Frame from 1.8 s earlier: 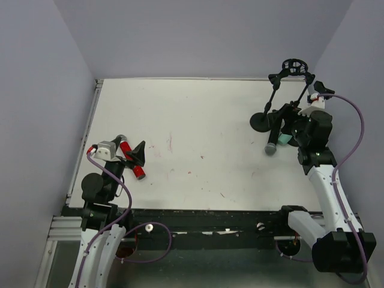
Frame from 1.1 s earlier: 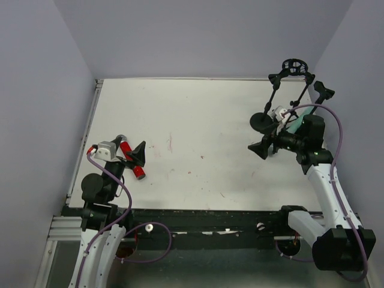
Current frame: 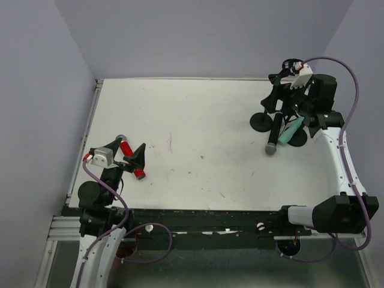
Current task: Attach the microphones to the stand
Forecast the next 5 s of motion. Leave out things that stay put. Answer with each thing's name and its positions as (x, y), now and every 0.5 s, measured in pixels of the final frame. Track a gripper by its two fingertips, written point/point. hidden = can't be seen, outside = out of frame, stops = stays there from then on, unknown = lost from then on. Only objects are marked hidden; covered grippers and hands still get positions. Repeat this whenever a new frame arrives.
black round-base microphone stand: (267, 107) (267, 107) (266, 106) (264, 106) (264, 106) (264, 106) (243, 115) (221, 124) (206, 133) (203, 136) (206, 135)
robot's left gripper: (121, 137)/(144, 143) (121, 137)/(144, 143) (122, 137)/(144, 143) (122, 137)/(145, 143) (122, 137)/(145, 143) (122, 137)/(145, 143) (124, 137)/(146, 142) (124, 137)/(146, 143) (126, 137)/(148, 142) (126, 137)/(148, 142) (142, 136)/(160, 148)
robot's right gripper: (263, 101)/(281, 98) (263, 103)/(277, 100) (265, 96)/(273, 94) (263, 95)/(265, 94) (262, 101)/(273, 96) (265, 99)/(276, 95) (260, 95)/(263, 94) (230, 102)/(231, 101) (195, 128)/(196, 126) (194, 135)/(195, 129) (214, 141)/(217, 123)

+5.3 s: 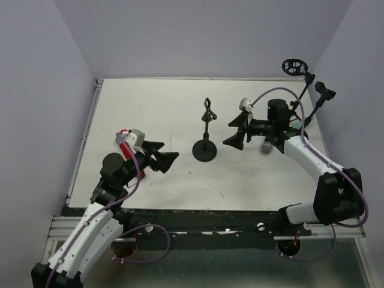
black round-base microphone stand: (206, 135) (206, 135) (206, 135) (203, 135) (190, 136) (193, 136) (188, 137) stops
robot's left gripper: (164, 143)/(177, 152) (188, 143)/(206, 149) (201, 123)/(215, 126) (208, 124)/(209, 124) (197, 125)/(197, 126) (199, 125)/(199, 126) (182, 127)/(190, 137) (143, 132)/(161, 130) (126, 159)/(142, 148) (125, 164)/(137, 154) (127, 160)/(137, 150)

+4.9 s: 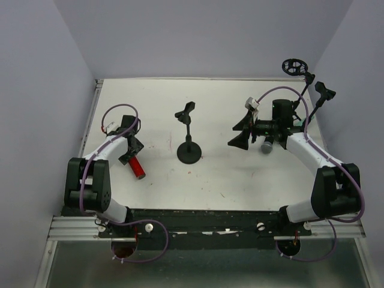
red microphone: (131, 157) (132, 152) (128, 129) (172, 122) (230, 110) (243, 107) (247, 106) (244, 107) (239, 106) (238, 107) (230, 101)
robot's left gripper: (126, 161)/(137, 151) (130, 157)/(133, 154) (126, 131)/(132, 129) (169, 124)/(174, 132) (233, 111)/(238, 118) (242, 108)/(247, 115) (246, 107)/(251, 113) (244, 109)/(249, 114) (240, 107)/(245, 111) (238, 108)/(244, 112) (177, 118)/(192, 135)
robot's right gripper: (228, 142)/(233, 129) (229, 142)/(233, 128) (232, 137)/(237, 121) (237, 146)/(234, 128) (239, 147)/(234, 127) (238, 143)/(233, 126) (239, 145)/(233, 129) (238, 140)/(233, 125) (236, 136)/(231, 124) (233, 135)/(230, 128) (230, 133)/(229, 123)

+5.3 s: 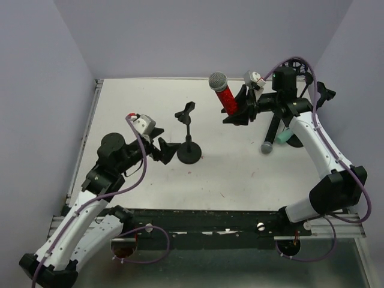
red microphone: (226, 98) (224, 100) (224, 100) (224, 101) (222, 100) (212, 96) (196, 93) (192, 101) (193, 104) stops
robot's left gripper: (165, 130)/(181, 143) (171, 122)/(185, 139) (176, 111)/(192, 128) (178, 110)/(189, 120) (177, 108)/(191, 122) (181, 113)/(187, 119) (182, 114)/(186, 118) (183, 115)/(187, 119) (184, 116)/(188, 121) (175, 110)/(191, 127) (165, 133)/(182, 146)
robot's right gripper: (223, 120)/(221, 111) (220, 122)/(219, 114) (220, 123)/(219, 114) (220, 123)/(218, 115) (220, 124)/(218, 116) (209, 115)/(208, 107) (198, 114)/(197, 105) (191, 121)/(189, 112) (192, 121)/(190, 112) (192, 126)/(189, 112) (195, 126)/(193, 107)

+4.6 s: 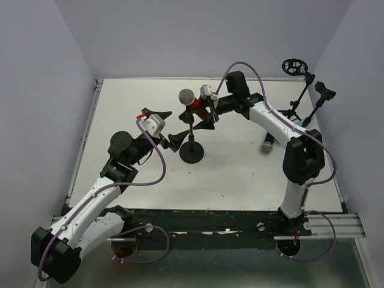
red microphone: (194, 104) (194, 104) (194, 104) (194, 104) (194, 104) (195, 104) (170, 80) (125, 53) (111, 45) (109, 48) (109, 50)
black round-base microphone stand: (191, 137) (191, 137) (191, 137) (191, 137) (191, 137) (191, 137) (170, 118) (134, 91) (122, 83) stops
robot's left gripper: (172, 112)/(189, 129) (165, 135)/(182, 147) (173, 130)/(189, 141) (183, 122)/(195, 132) (191, 123)/(197, 128) (195, 122)/(196, 123) (172, 101)/(174, 102) (130, 72)/(131, 72) (114, 64)/(116, 64) (114, 71)/(120, 71) (106, 82)/(125, 82)
robot's right gripper: (192, 129)/(189, 112) (197, 123)/(197, 104) (217, 132)/(221, 113) (227, 146)/(231, 130) (227, 148)/(230, 131) (227, 149)/(229, 132) (227, 149)/(230, 133) (227, 151)/(229, 134) (227, 154)/(228, 139) stops

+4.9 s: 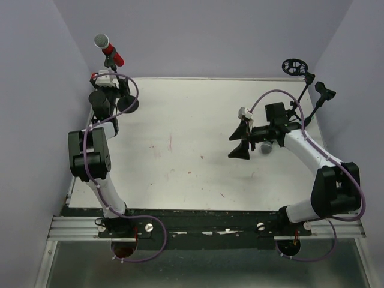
black round-base microphone stand: (309, 118) (309, 118) (309, 118) (309, 118) (309, 118) (309, 118) (309, 118) (309, 118) (308, 119) (304, 122) (299, 127)
black microphone with silver head: (271, 133) (271, 133) (271, 133) (271, 133) (271, 133) (271, 133) (271, 133) (271, 133) (271, 133) (269, 132) (263, 130)
mint green microphone: (293, 130) (293, 130) (293, 130) (293, 130) (293, 130) (293, 130) (293, 130) (293, 130) (291, 131) (288, 132) (285, 136)
robot's left gripper: (107, 77)/(125, 77) (102, 97)/(120, 90) (130, 117)/(148, 118) (141, 128)/(160, 137) (141, 129)/(160, 138) (141, 129)/(160, 138) stops
robot's right gripper: (228, 155)/(229, 139) (234, 151)/(236, 133) (246, 134)/(256, 121) (285, 97)/(306, 95) (306, 101)/(326, 108) (304, 108)/(324, 114) (303, 110)/(324, 112) (302, 110)/(319, 110) (311, 107)/(312, 107) (307, 110)/(309, 110) (303, 113)/(305, 113)

